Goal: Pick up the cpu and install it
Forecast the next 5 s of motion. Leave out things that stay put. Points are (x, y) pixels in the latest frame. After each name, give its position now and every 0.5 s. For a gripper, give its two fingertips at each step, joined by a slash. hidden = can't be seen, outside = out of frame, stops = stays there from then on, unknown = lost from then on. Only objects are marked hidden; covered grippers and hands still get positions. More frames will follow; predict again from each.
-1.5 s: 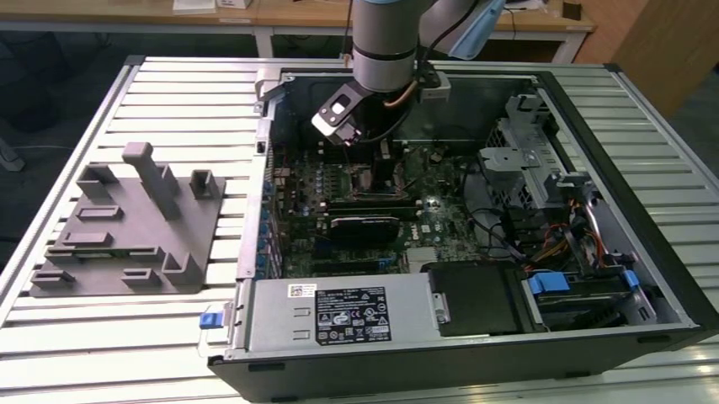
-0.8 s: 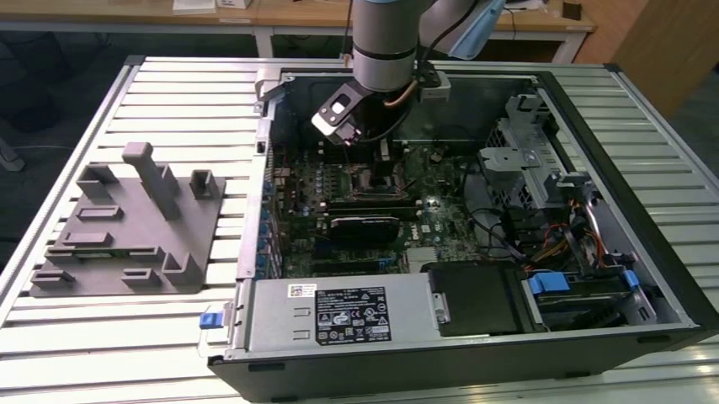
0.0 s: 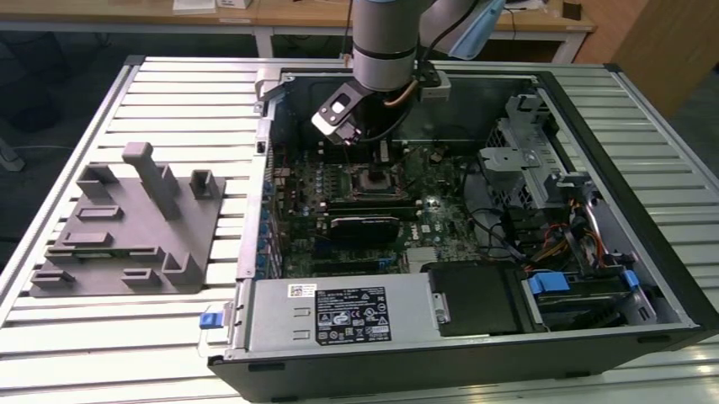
gripper: (375, 177)/(375, 177) (375, 177)/(375, 177) (375, 178)/(375, 177) (376, 180)/(376, 179) (376, 181)/(376, 180) (376, 181)/(376, 180) (376, 181)/(376, 180) (376, 178)/(376, 178) (377, 174)/(377, 174) (378, 169)/(378, 168) (379, 162)/(379, 162)

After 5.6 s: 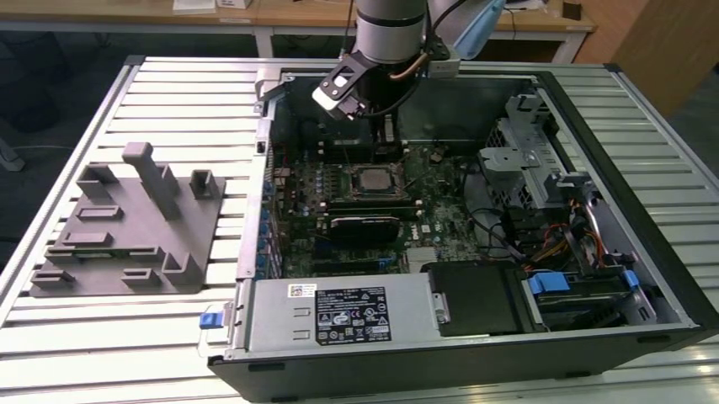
gripper: (379, 161)/(379, 161) (379, 161)/(379, 161) (379, 161)/(379, 161) (379, 156)/(379, 156) (380, 150)/(380, 149) (381, 147)/(381, 146) (382, 147)/(382, 146) (392, 146)/(392, 146) (403, 146)/(403, 146) (415, 145)/(415, 145) (425, 145)/(425, 145)

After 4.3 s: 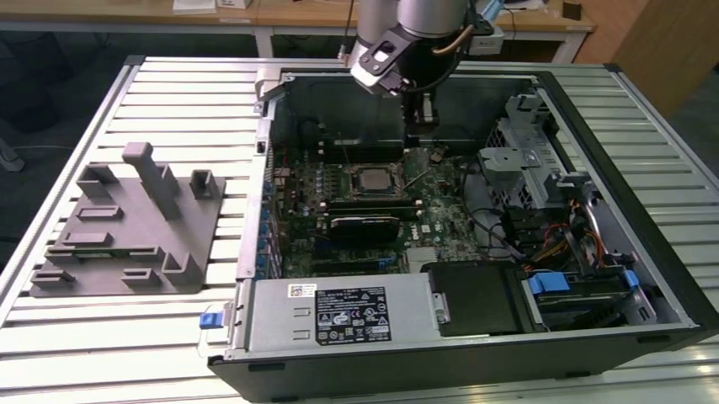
gripper: (410, 146)/(410, 145) (422, 145)/(421, 145) (430, 146)/(430, 145) (434, 148)/(434, 148) (437, 151)/(437, 151) (437, 155)/(437, 154) (436, 159)/(436, 159) (435, 160)/(435, 160) (429, 160)/(429, 160) (420, 160)/(420, 160) (413, 160)/(413, 160)

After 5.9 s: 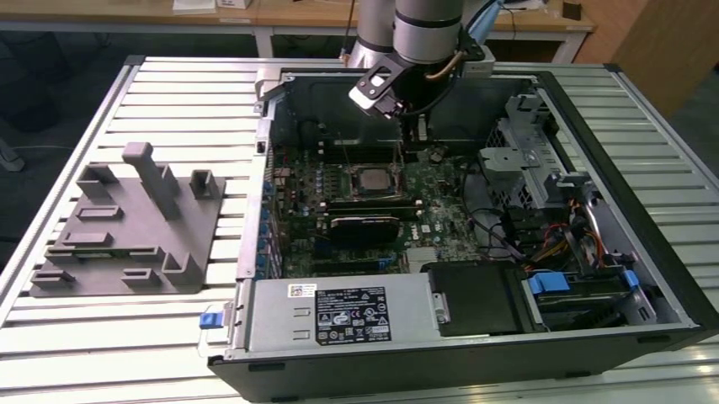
metal CPU retention bracket: (395, 165) (390, 169) (384, 172) (379, 176) stops
gripper: (408, 160)/(408, 160) (408, 160)/(408, 160) (405, 161)/(405, 160) (403, 161)/(403, 160) (402, 161)/(402, 161) (400, 164)/(400, 164) (397, 168)/(397, 168) (389, 169)/(389, 169) (380, 170)/(380, 169) stops

